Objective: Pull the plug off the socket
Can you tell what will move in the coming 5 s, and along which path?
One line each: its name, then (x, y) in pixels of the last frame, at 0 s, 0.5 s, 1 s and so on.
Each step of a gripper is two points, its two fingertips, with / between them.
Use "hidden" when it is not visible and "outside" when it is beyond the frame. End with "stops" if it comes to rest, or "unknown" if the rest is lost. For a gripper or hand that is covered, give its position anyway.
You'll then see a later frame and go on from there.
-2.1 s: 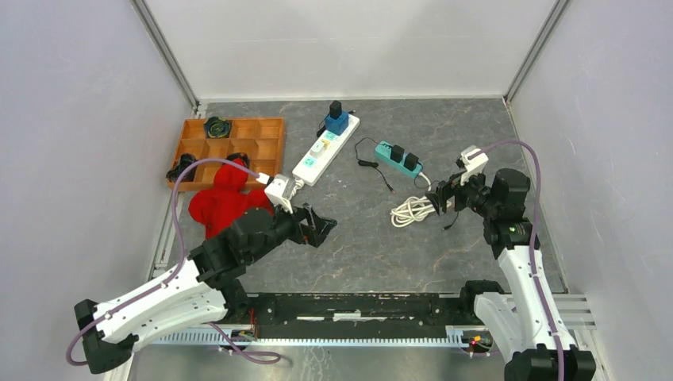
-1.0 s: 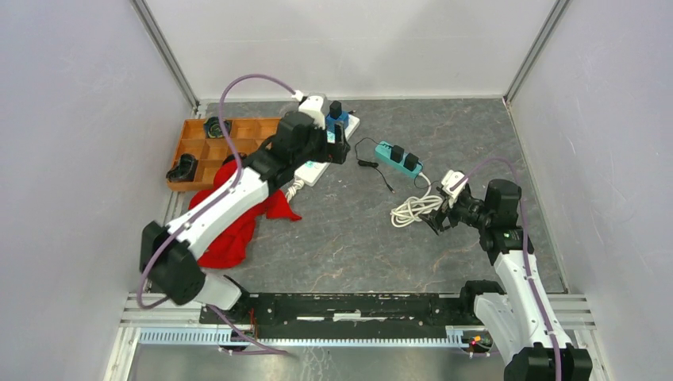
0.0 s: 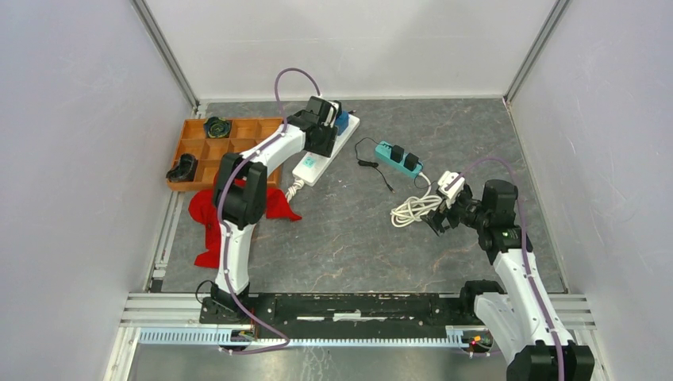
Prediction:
white power strip with coloured sockets: (326, 149) (330, 153) (345, 174) (355, 182) (351, 178) (352, 181) stops
blue cube adapter: (336, 122) (337, 125) (340, 145) (344, 153) (334, 149) (333, 155) stops
slim black plug with cord: (335, 108) (333, 112) (329, 134) (330, 145) (319, 146) (319, 149) (325, 147) (330, 145) stops
robot's left gripper: (313, 150)/(328, 154) (319, 151)/(325, 153) (335, 179)/(342, 177) (345, 189)/(352, 186) (343, 190)/(349, 187) (345, 178)/(351, 174) (321, 195)/(328, 194) (310, 216)/(318, 216) (304, 213)/(323, 215) (305, 194)/(333, 195) (315, 147)/(340, 141)
robot's right gripper: (420, 216)/(437, 191) (413, 219)/(429, 194) (373, 203)/(386, 190) (357, 209)/(371, 205) (361, 209)/(366, 209) (363, 208)/(368, 208) (360, 203)/(376, 199) (375, 192)/(386, 170) (385, 191)/(393, 168) stops

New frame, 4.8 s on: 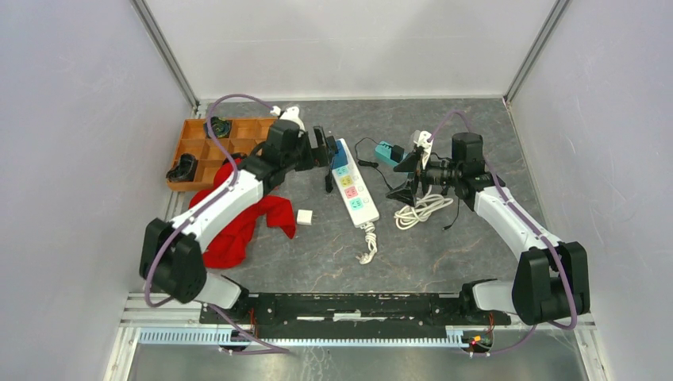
white power strip with coloured sockets: (352, 183) (352, 183) (353, 185) (354, 194) (358, 200) (360, 202) stops
blue cube adapter: (335, 155) (335, 155) (337, 156) (342, 164) (351, 167) (351, 169) (349, 169) (356, 169) (357, 170) (362, 170) (363, 170)
slim black plug with cord: (331, 144) (331, 144) (332, 146) (336, 157) (342, 161) (342, 162) (341, 161) (331, 143) (314, 157) (308, 166) (307, 167)
robot's left gripper: (307, 159)/(333, 155) (318, 142)/(338, 136) (331, 144)/(338, 142) (333, 152)/(340, 150) (342, 157)/(348, 156) (343, 160)/(349, 158) (342, 159)/(348, 158) (331, 140)/(337, 139) (312, 155)/(318, 154) (308, 167)/(313, 166) (307, 161)/(313, 160)
robot's right gripper: (386, 194)/(394, 169) (387, 194)/(394, 169) (387, 195)/(394, 170) (381, 195)/(388, 175) (363, 185)/(362, 155) (354, 176)/(357, 148) (348, 177)/(349, 159) (353, 180)/(355, 162) (353, 182)/(357, 160) (359, 169)/(365, 141) (378, 201)/(382, 170)

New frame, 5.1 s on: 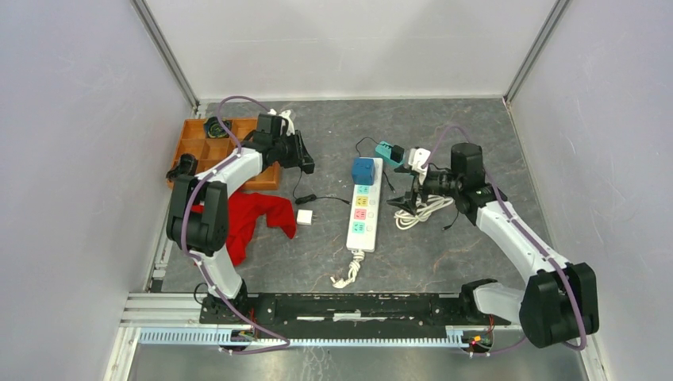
blue cube adapter: (363, 170) (363, 170) (363, 170) (363, 170) (363, 170) (361, 171) (358, 171) (363, 170) (352, 173) (350, 180) (345, 185)
robot's left gripper: (307, 163)/(312, 162) (293, 161)/(314, 159) (304, 149)/(324, 149) (340, 160)/(365, 163) (351, 162)/(376, 165) (354, 168)/(372, 170) (349, 166)/(366, 163) (353, 171)/(369, 167) (343, 175)/(358, 170) (340, 187)/(354, 177) (339, 192)/(350, 178)
robot's right gripper: (387, 201)/(393, 171) (389, 199)/(396, 171) (389, 202)/(395, 174) (389, 201)/(396, 174) (389, 201)/(397, 176) (384, 200)/(393, 180) (376, 196)/(386, 192) (374, 202)/(376, 202) (376, 198)/(379, 197) stops

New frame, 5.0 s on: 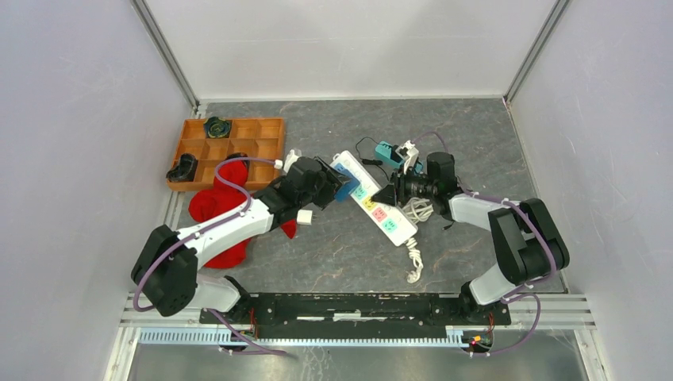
white power strip with coloured sockets: (374, 198) (381, 197) (386, 197) (384, 201) stops
blue cube adapter: (345, 185) (336, 181) (326, 180) (317, 194) stops
black power adapter: (411, 161) (412, 159) (412, 158) (412, 158) (412, 158) (413, 158) (413, 158) (413, 158) (413, 158) (414, 157) (417, 148)
robot's left gripper: (339, 192)/(350, 179) (336, 175)/(346, 163) (315, 183)/(330, 181) (307, 196)/(323, 194) (291, 177)/(315, 174) (300, 163)/(323, 163) (297, 181)/(321, 187) (292, 183)/(317, 189) stops
robot's right gripper: (374, 196)/(379, 193) (388, 188)/(394, 186) (383, 193)/(388, 190) (381, 196)/(386, 193) (379, 201)/(388, 195) (389, 188)/(401, 172) (403, 166)/(415, 139) (405, 142)/(410, 116) (409, 155)/(414, 133) (411, 163)/(414, 146) (411, 156)/(413, 150)

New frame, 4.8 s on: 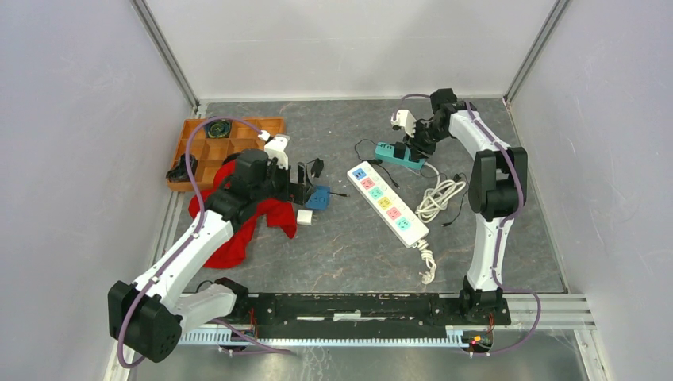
black power adapter: (415, 155) (420, 135) (442, 142) (475, 149) (482, 159) (482, 166) (478, 169) (477, 169) (477, 169) (477, 169) hidden
robot's left gripper: (289, 182)/(314, 188) (294, 177)/(319, 182) (312, 181)/(331, 185) (324, 172)/(343, 175) (346, 162)/(366, 168) (343, 167)/(364, 175) (342, 168)/(364, 176) (339, 165)/(361, 174) stops
robot's right gripper: (412, 157)/(413, 151) (414, 136)/(417, 129) (432, 143)/(436, 136) (478, 141)/(486, 137) (477, 153)/(485, 150) (477, 164)/(484, 162) (470, 168)/(491, 162) (446, 159)/(459, 139) (405, 140)/(409, 114) (396, 150)/(400, 130) (395, 152)/(397, 141)

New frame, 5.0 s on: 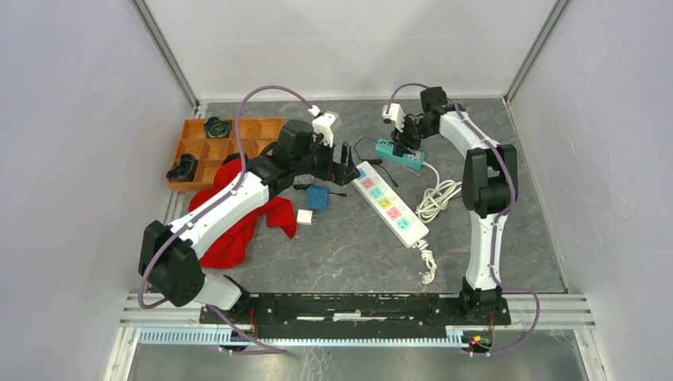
black power adapter: (400, 148) (402, 143) (401, 144) (400, 146) (400, 146) (400, 146) (404, 144) (412, 139) (440, 133) (460, 139) (470, 150)
robot's left gripper: (336, 164)/(359, 174) (339, 169)/(361, 178) (356, 168)/(373, 164) (368, 168)/(379, 160) (375, 158)/(384, 151) (379, 155)/(385, 148) (383, 151)/(386, 147) (377, 154)/(384, 146) (359, 150)/(380, 144) (310, 144)/(336, 150) (296, 175)/(322, 182)
robot's right gripper: (395, 151)/(397, 143) (396, 147)/(397, 140) (393, 150)/(394, 143) (395, 149)/(397, 142) (394, 150)/(396, 143) (394, 150)/(395, 143) (396, 150)/(397, 143) (406, 141)/(408, 134) (432, 133)/(436, 127) (460, 148)/(466, 144) (467, 160)/(488, 146)

